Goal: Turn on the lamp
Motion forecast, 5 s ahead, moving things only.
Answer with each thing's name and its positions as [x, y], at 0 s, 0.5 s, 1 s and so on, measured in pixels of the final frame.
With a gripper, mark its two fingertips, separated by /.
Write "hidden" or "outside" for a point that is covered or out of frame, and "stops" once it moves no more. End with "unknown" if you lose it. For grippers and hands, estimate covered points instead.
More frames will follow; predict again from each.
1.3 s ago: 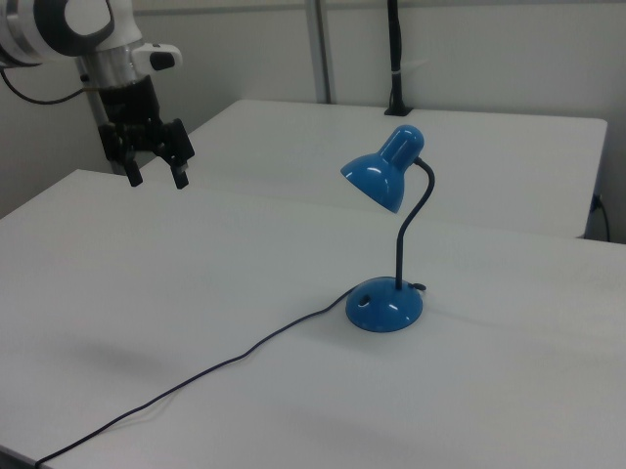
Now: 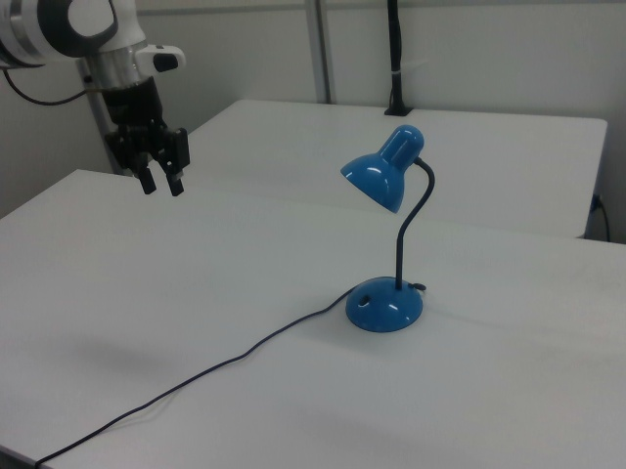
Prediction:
gripper: [180, 193]/[153, 192] [167, 196]/[167, 196] [178, 197]/[178, 197] [235, 218]/[234, 218] [295, 262]/[295, 262] [335, 291]/[335, 291] [363, 297]/[362, 297] [367, 297]/[367, 297] [370, 296]/[370, 296] [373, 297]/[373, 297] [361, 287]/[361, 287]

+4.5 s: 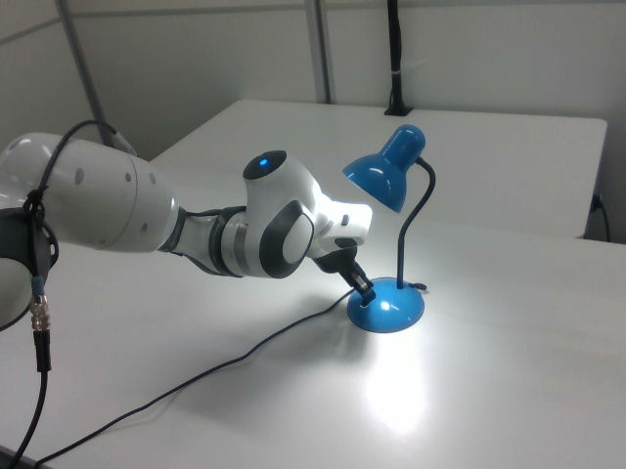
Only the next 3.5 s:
gripper: [372, 297]/[372, 297] [365, 289]/[365, 289] [303, 266]/[302, 266] [229, 242]/[229, 242] [178, 219]/[178, 219] [167, 204]/[166, 204] [172, 203]/[160, 203] [183, 191]/[143, 191]

